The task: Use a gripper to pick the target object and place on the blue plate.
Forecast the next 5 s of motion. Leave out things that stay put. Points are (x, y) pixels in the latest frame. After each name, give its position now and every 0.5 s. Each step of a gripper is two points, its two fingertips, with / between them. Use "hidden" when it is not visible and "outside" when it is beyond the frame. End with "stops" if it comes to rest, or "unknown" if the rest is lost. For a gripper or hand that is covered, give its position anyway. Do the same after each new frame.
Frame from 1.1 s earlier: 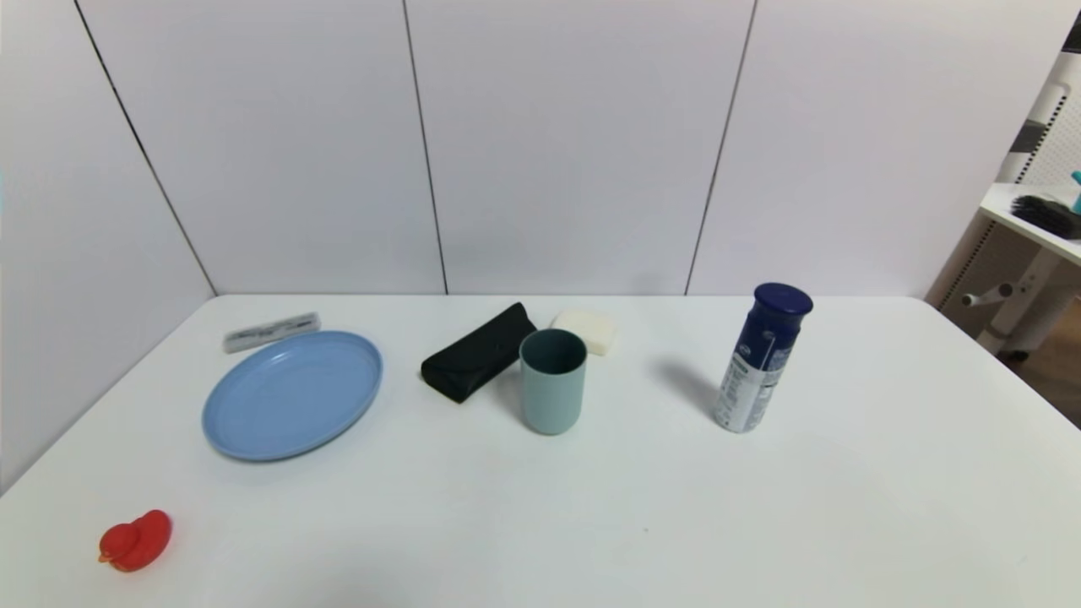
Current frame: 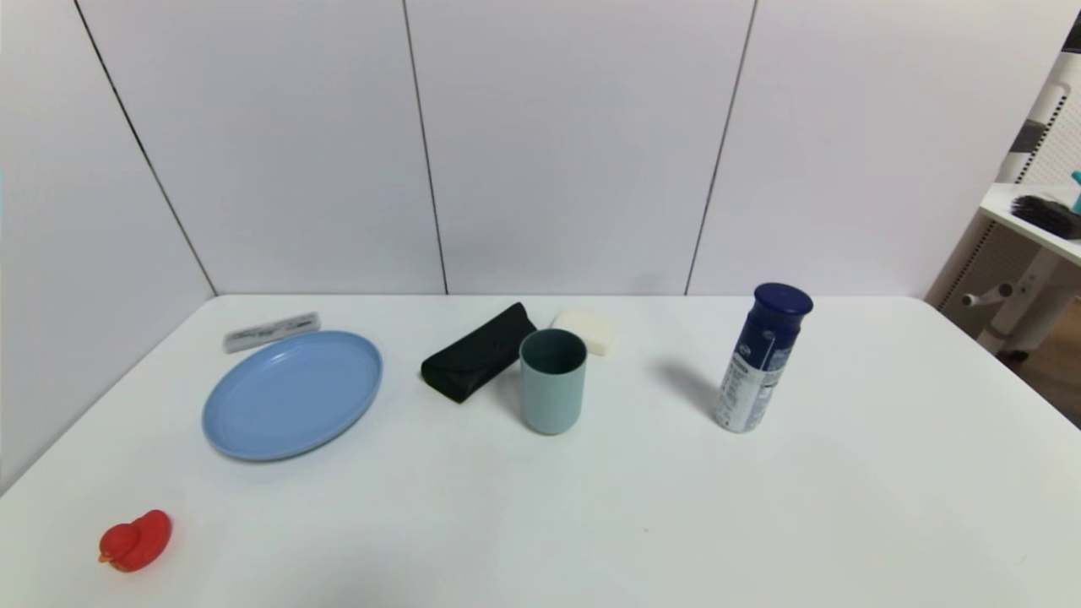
pale green cup: (552, 382) (552, 382) (552, 382) (552, 382) (552, 382) (552, 382) (552, 382) (551, 380) (553, 377) (552, 372) (451, 330)
robot's left gripper: outside outside outside/(43, 379) (308, 131)/(395, 164) (518, 231)/(579, 272) (537, 290)/(591, 335) (542, 303)/(594, 349) (547, 320)/(597, 366) (549, 333)/(598, 377) (556, 348)/(589, 379) (536, 302)/(573, 331)

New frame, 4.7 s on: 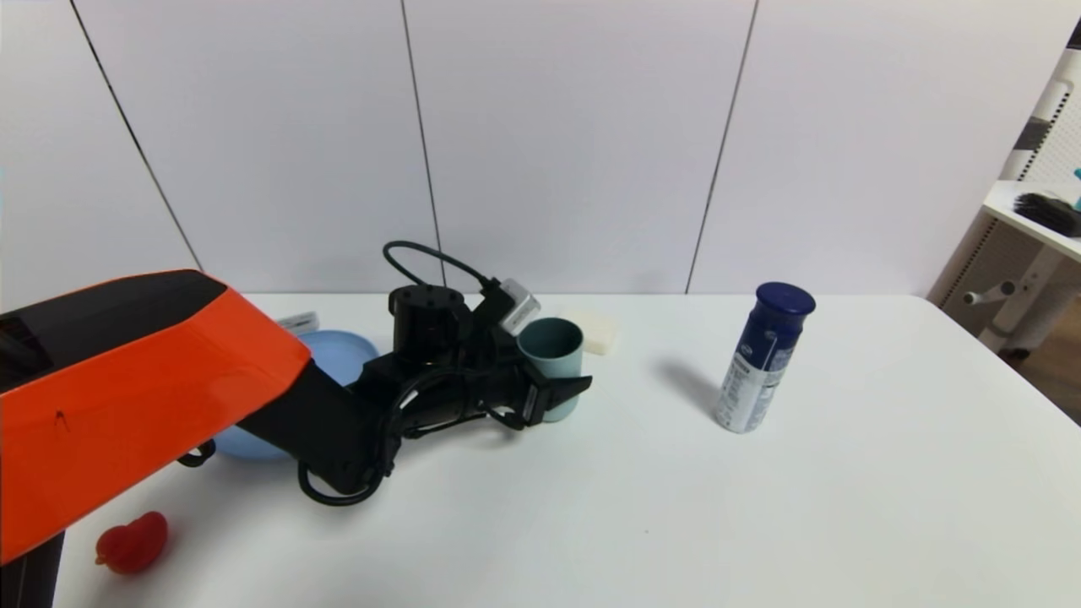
pale green cup: (551, 370) (402, 309) (278, 281) (250, 327) (275, 348) (290, 360) stops
robot's left gripper: (556, 347)/(589, 378) (484, 267)/(525, 290) (246, 272)/(300, 286) (241, 312)/(295, 325) (267, 329)/(324, 345) (259, 286)/(327, 306) (80, 197)/(189, 224) outside/(78, 570) outside stops

